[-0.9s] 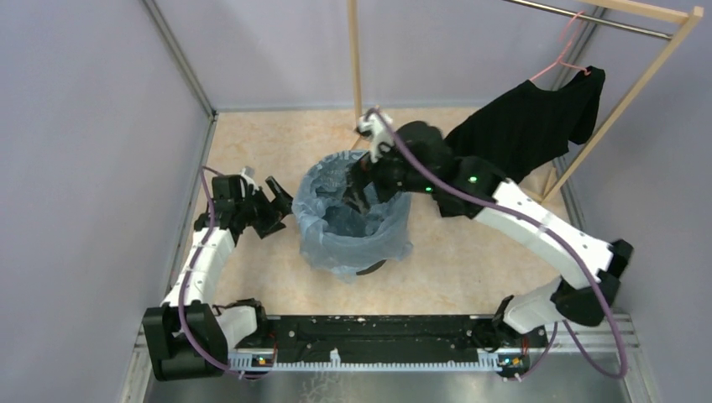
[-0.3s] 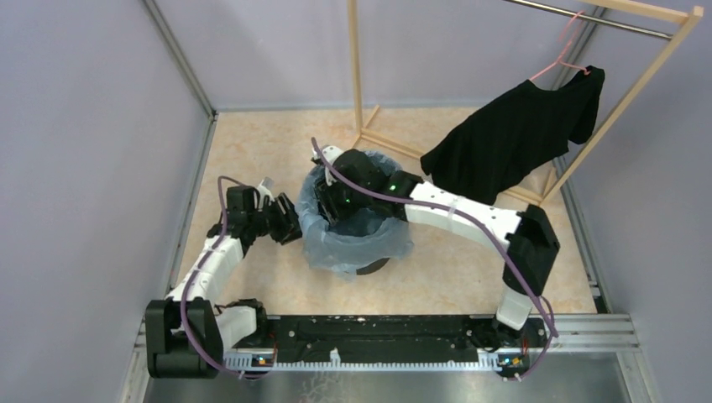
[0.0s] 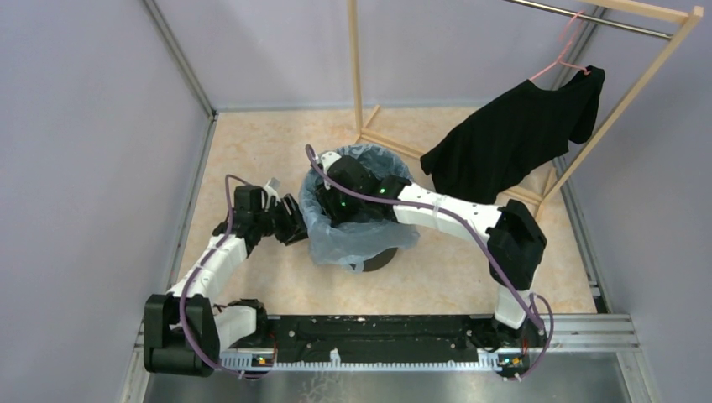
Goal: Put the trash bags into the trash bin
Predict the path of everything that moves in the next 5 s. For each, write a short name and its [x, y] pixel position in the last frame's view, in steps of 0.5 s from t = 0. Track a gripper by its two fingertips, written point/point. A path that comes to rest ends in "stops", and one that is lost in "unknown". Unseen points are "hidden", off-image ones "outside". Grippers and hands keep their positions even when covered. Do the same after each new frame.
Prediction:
translucent blue trash bag: [357, 207] [361, 208] [362, 207] [362, 207] [358, 203] [355, 199] [352, 195] [347, 192] [343, 188] stops
black round trash bin: [358, 210] [362, 210] [363, 208] [363, 208] [359, 205] [356, 202] [353, 198] [348, 195] [344, 192] stops
robot's left gripper: [313, 233]/[322, 225] [314, 235]/[324, 226] [314, 237]/[324, 227] [312, 236]/[323, 227] [295, 226]/[311, 215] [273, 218]/[297, 204] [249, 192]/[277, 180] [240, 184]/[270, 173] [249, 183]/[278, 173] [275, 193]/[300, 184] [247, 173]/[278, 164]
robot's right gripper: [321, 219]/[330, 213] [341, 207]/[366, 190] [353, 226]/[365, 218] [344, 237]/[359, 227] [343, 219]/[366, 204] [346, 226]/[368, 212] [325, 217]/[348, 204] [310, 193]/[337, 177] [318, 172]/[346, 153] [377, 190]/[406, 163] [384, 249]/[407, 226]

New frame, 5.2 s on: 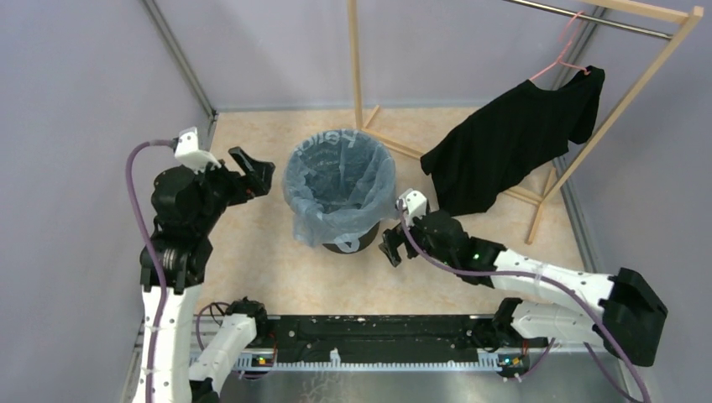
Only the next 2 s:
translucent blue trash bag: [339, 187] [313, 163] [251, 120] stops
black round trash bin: [340, 191] [314, 170] [255, 131] stops
robot's left gripper: [240, 172]/[271, 163] [234, 177]/[266, 167] [220, 184]/[254, 174] [225, 186]/[258, 176] [249, 179]/[276, 169]
robot's right gripper: [380, 245]/[404, 224] [332, 215]/[357, 198] [273, 182]/[295, 163] [295, 199]/[316, 178] [353, 217]/[378, 195]

